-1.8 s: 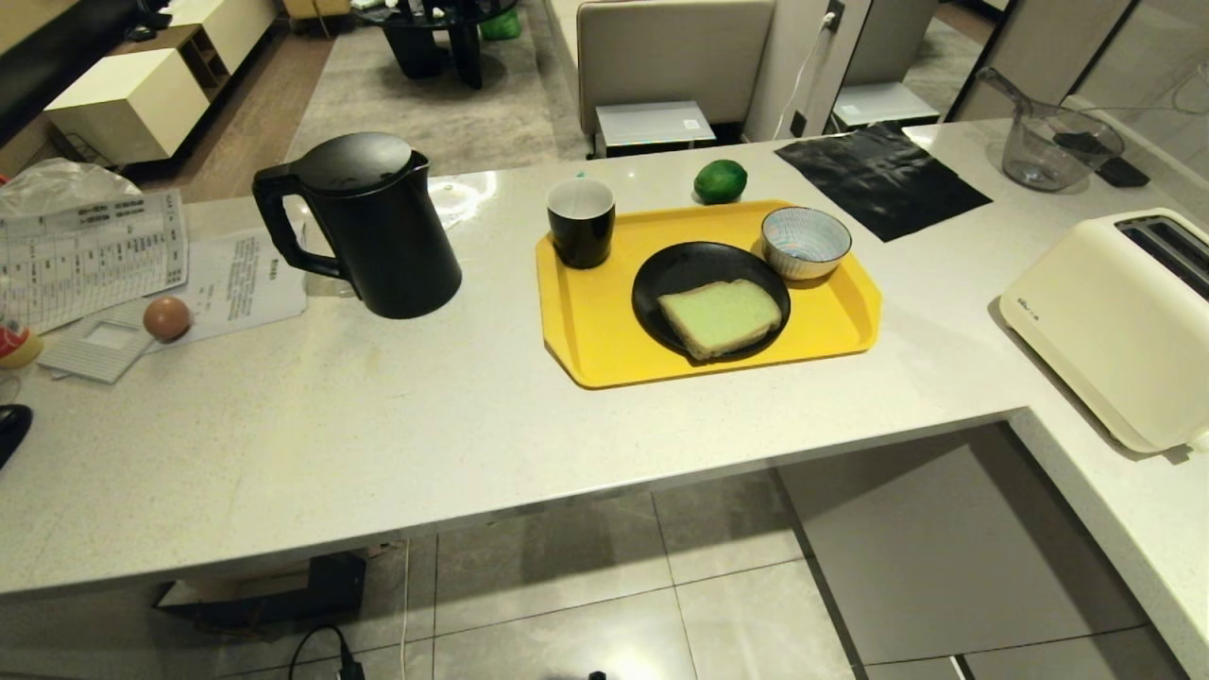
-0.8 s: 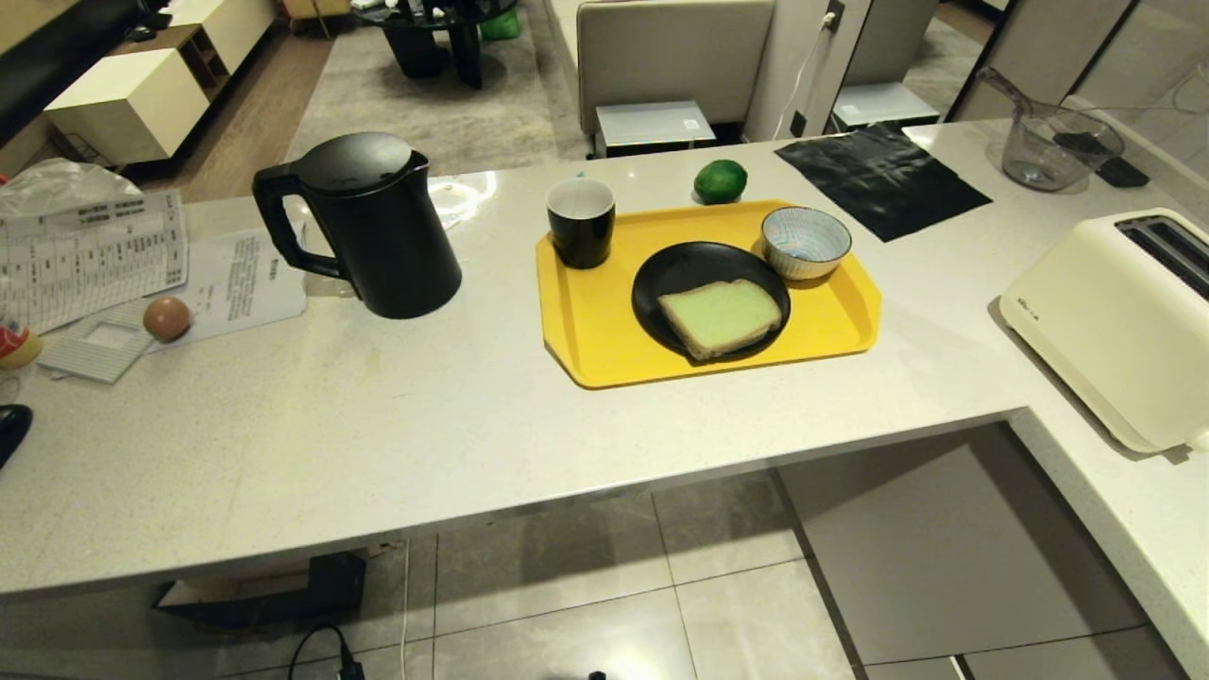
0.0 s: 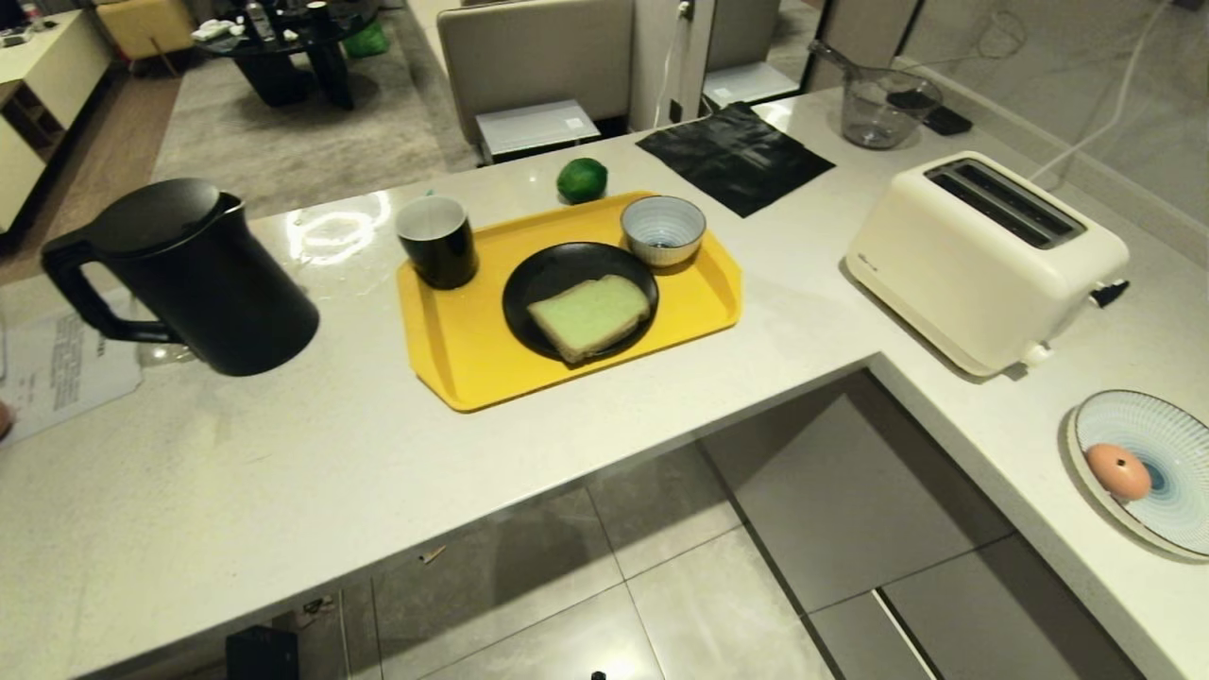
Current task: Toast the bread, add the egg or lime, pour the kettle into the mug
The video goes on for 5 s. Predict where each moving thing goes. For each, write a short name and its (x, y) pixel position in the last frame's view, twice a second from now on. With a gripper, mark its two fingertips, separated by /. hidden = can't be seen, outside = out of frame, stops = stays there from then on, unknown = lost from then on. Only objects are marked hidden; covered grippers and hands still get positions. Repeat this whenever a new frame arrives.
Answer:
brown egg: (1118, 470) (923, 388) (869, 366) stops
robot's right gripper: outside outside outside outside outside outside outside (1182, 372)/(1189, 372) (1080, 345)/(1151, 335) (973, 362)/(1044, 327) (935, 365)/(1007, 325)

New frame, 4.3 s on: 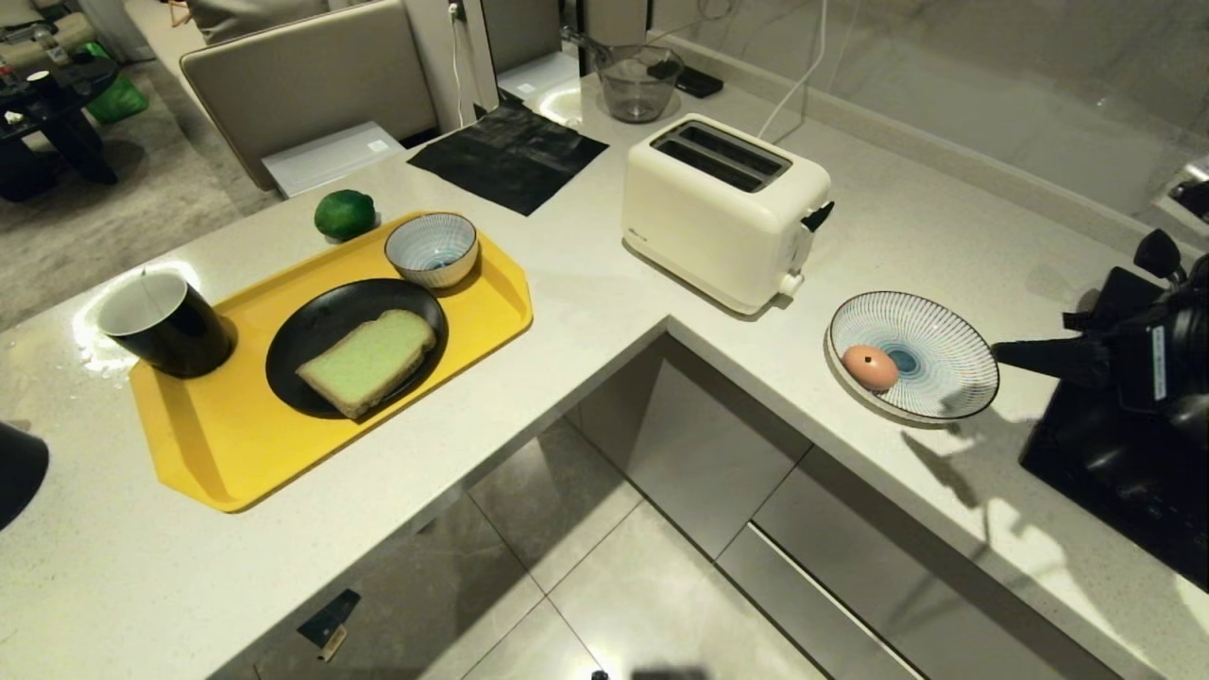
robot's right gripper: (1005, 361)/(1077, 333) (945, 382)/(1015, 342) (920, 370)/(991, 329) (883, 367)/(950, 323) (866, 373)/(929, 330) (860, 371)/(921, 329) (859, 375)/(918, 329) (851, 377)/(908, 331) (849, 377)/(906, 332) (848, 378)/(903, 333) (864, 365)/(889, 345)

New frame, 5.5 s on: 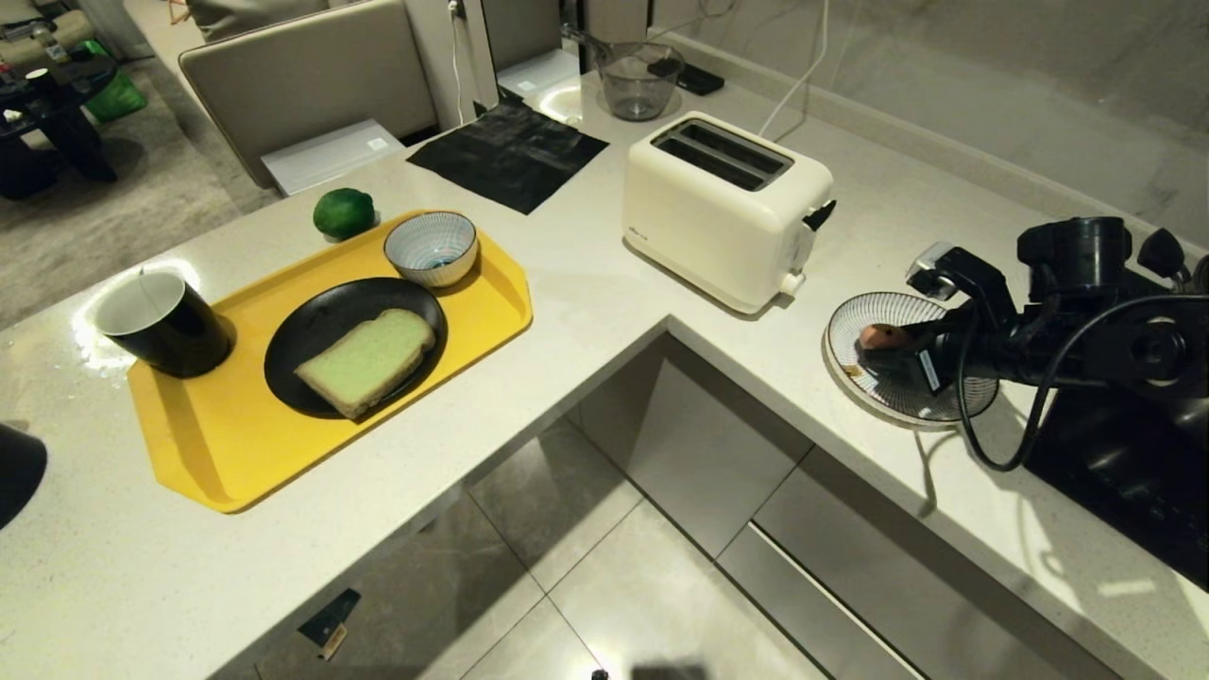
brown egg: (882, 344) (909, 328) (990, 288) (1079, 254) (1139, 222) (1176, 214) (1194, 231) (1202, 252) (1205, 263) (1194, 268) (1188, 271)
robot's right gripper: (872, 362)/(896, 343) (890, 349)/(917, 329) (948, 310)/(983, 293) (1057, 275)/(1103, 265) (1114, 244)/(1165, 239) (1149, 231)/(1204, 224) (1170, 257)/outside (1190, 281)/outside (1187, 290)/outside (1171, 295)/outside (1164, 295)/outside

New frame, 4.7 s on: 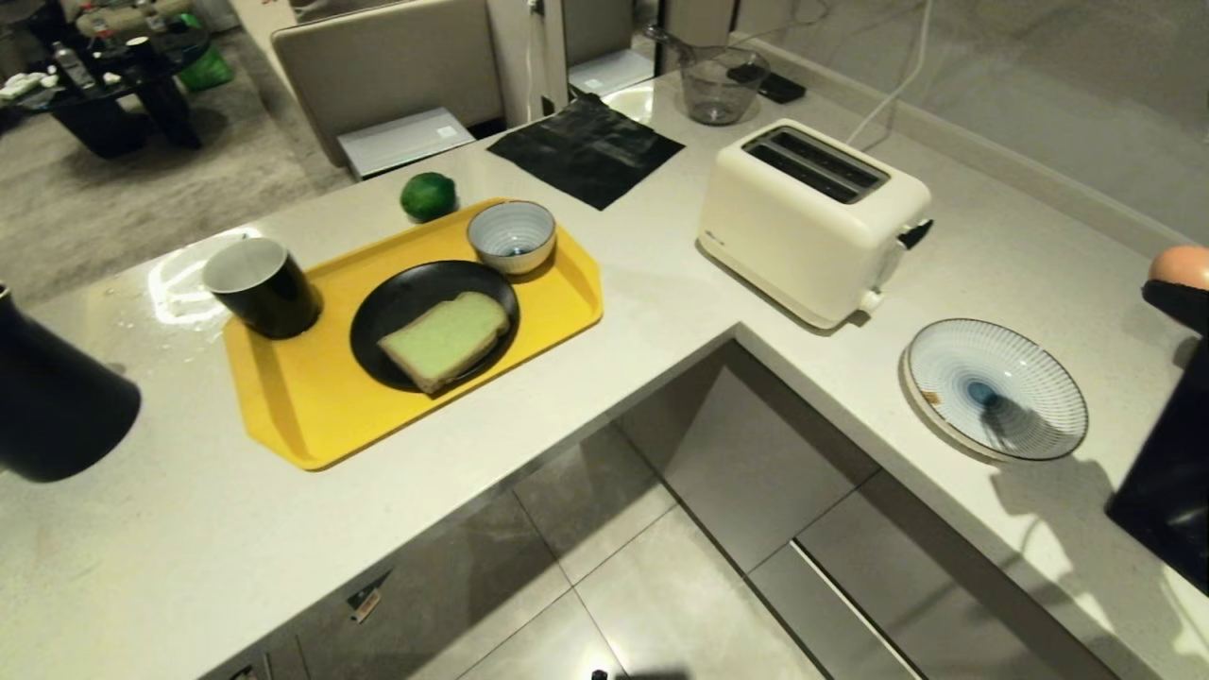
brown egg: (1188, 272) (1187, 269) (1167, 248) (1153, 214) (1139, 192) (1099, 168) (1093, 160) (1068, 176) (1017, 209) (937, 240) (864, 269)
robot's right gripper: (1166, 297)/outside (1163, 295)/outside (1139, 271)/(1193, 265) (1122, 237)/(1174, 229) (1107, 215)/(1160, 204) (1062, 189)/(1116, 179) (1054, 183)/(1109, 173) (1046, 180)/(1101, 169) (990, 221)/(1041, 205) (908, 309)/(953, 284) (840, 292)/(886, 272)

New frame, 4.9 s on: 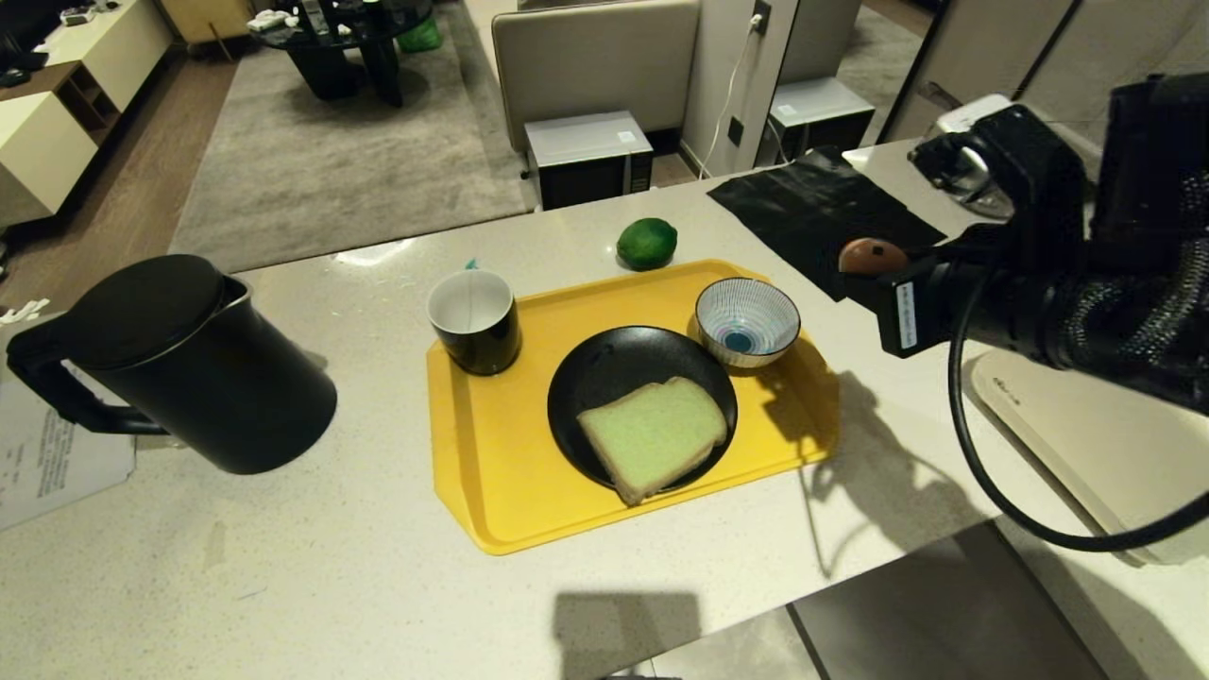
brown egg: (875, 263) (832, 286) (763, 302) (733, 298) (741, 298) (741, 301) (742, 312) (742, 319) stops
robot's right gripper: (850, 286)/(898, 266) (817, 308)/(859, 285) (751, 324)/(786, 302) (721, 315)/(754, 294) (737, 323)/(768, 304) (737, 325)/(768, 307) (736, 333)/(767, 315) (731, 340)/(772, 315) (726, 337)/(788, 301) (741, 292)/(822, 256) (833, 254)/(873, 237)

